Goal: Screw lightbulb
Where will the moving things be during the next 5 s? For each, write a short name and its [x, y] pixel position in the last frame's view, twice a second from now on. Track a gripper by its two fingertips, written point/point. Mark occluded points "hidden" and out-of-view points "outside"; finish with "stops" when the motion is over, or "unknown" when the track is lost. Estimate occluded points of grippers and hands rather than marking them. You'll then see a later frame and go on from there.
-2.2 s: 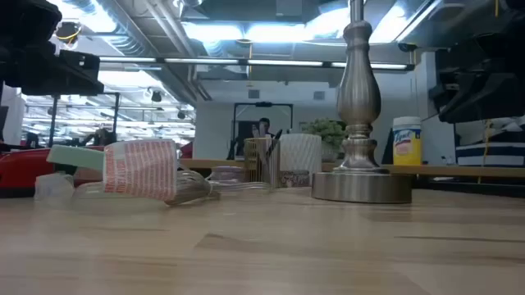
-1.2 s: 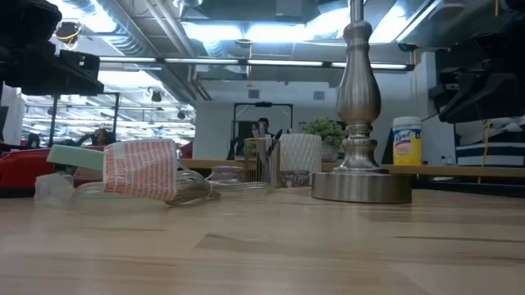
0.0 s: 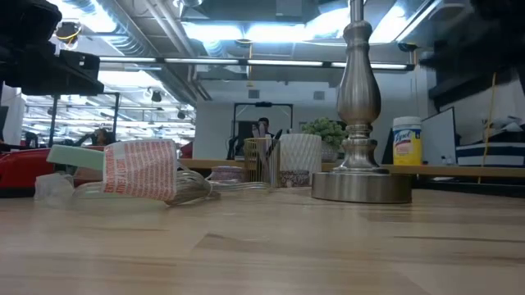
brushed metal lamp: [360, 115] [360, 115] [360, 115] [360, 115] [360, 115] [360, 115] [360, 115] [360, 115] [360, 115] [356, 105] [334, 85]
bundled power cord with warning tag: [144, 179] [144, 179] [144, 179] [144, 179] [144, 179] [144, 179] [144, 179] [144, 179] [144, 179] [139, 178] [111, 175]
right gripper: [428, 63]/[419, 59] [422, 7]/[421, 11] [406, 6]/[406, 9] [391, 4]/[392, 7] [376, 2]/[377, 6] [379, 20]/[380, 24] [377, 27]/[376, 37] [373, 12]/[368, 28] [357, 0]/[351, 13] [343, 0]/[338, 8] [343, 0]/[340, 0]

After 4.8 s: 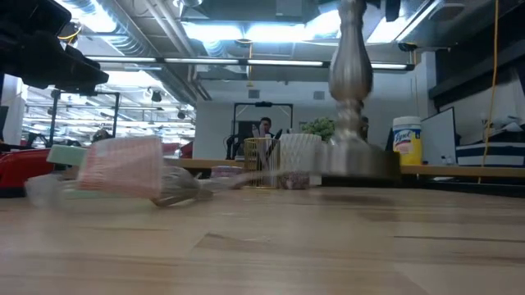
brushed metal lamp: [351, 90] [308, 77] [290, 93] [299, 105] [301, 106] [304, 107] stops
bundled power cord with warning tag: [131, 177] [80, 173] [53, 176] [56, 177] stops
left gripper: [107, 79]/[96, 93] [107, 79]/[96, 93] [107, 79]/[96, 93] [107, 79]/[96, 93] [105, 70]/[83, 78] [100, 49]/[49, 42] [95, 32]/[23, 13] outside outside outside outside
right gripper: [343, 0]/[340, 0] outside outside [281, 0]/[277, 0] [284, 0]/[276, 0] outside outside outside outside outside outside

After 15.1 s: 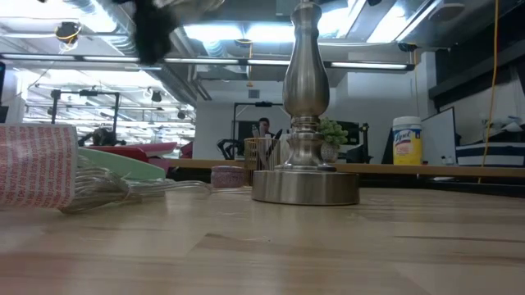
brushed metal lamp: [306, 107] [306, 107] [310, 104] [350, 93] [350, 105] [359, 107] [367, 109] [367, 109] [359, 106] [326, 101] [310, 99]
bundled power cord with warning tag: [59, 177] [59, 177] [61, 177] [92, 176] [94, 176] [94, 176] [94, 176] [94, 176] [104, 176] [63, 178] [39, 183]
right gripper: outside outside outside outside outside outside [355, 3]/[355, 11] [349, 16]/[353, 32] [341, 25]/[346, 42] [307, 22]/[315, 38] [291, 19]/[300, 36]

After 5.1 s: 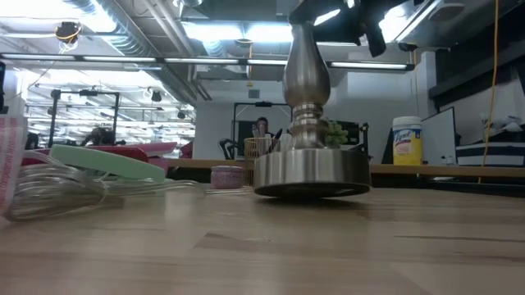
brushed metal lamp: [308, 98] [310, 100] [313, 102] [317, 104] stops
right gripper: [290, 19]/[299, 35] [287, 15]/[298, 34] [284, 7]/[296, 31] [297, 2]/[302, 19] outside outside outside outside outside outside outside

